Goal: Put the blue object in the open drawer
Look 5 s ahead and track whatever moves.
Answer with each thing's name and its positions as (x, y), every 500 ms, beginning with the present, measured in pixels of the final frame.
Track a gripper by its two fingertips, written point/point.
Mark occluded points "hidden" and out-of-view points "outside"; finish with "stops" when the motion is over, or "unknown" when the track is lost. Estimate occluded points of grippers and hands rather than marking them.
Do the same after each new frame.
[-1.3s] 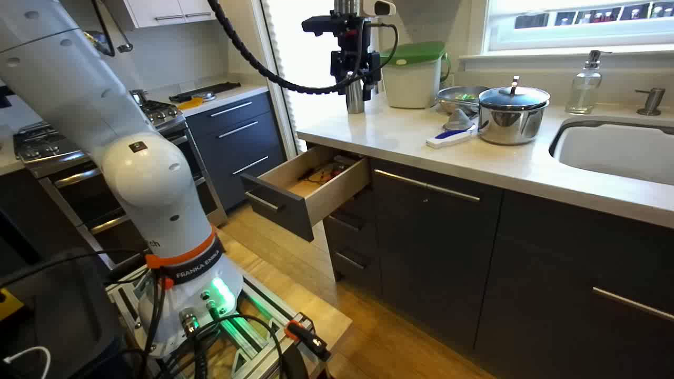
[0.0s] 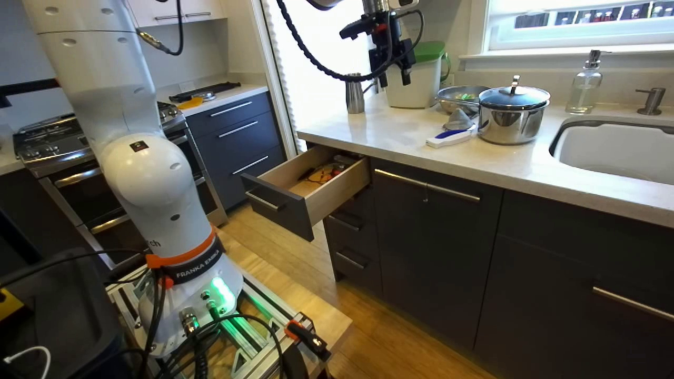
blue and white utensil: (451, 137) (451, 137) (451, 137) (451, 137) (451, 137) (450, 136) (444, 132) (415, 127) (387, 122) (365, 121) (344, 121)
gripper: (407, 85)/(386, 88) (426, 111)/(404, 108) (433, 115)/(412, 109) (444, 130)/(422, 120) (442, 135)/(424, 127) (441, 137)/(426, 130) (435, 135)/(432, 134) (425, 133)/(424, 133) (376, 122)/(375, 121) (345, 120)/(345, 120) (337, 120)/(336, 120)

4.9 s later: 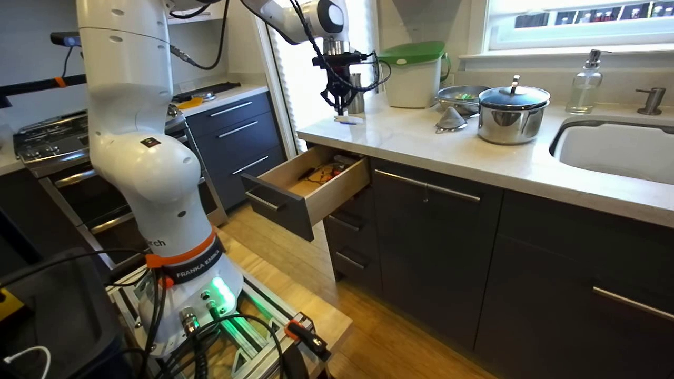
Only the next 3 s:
blue and white utensil: (349, 120) (333, 125) (323, 134) (317, 150) (306, 165) (303, 175) (300, 185)
gripper: (343, 120)/(342, 120) (322, 120)/(321, 120) (320, 134)/(319, 134) (315, 150)/(314, 151) (299, 168)/(299, 168) (293, 183)/(292, 183) (306, 160)/(294, 166)

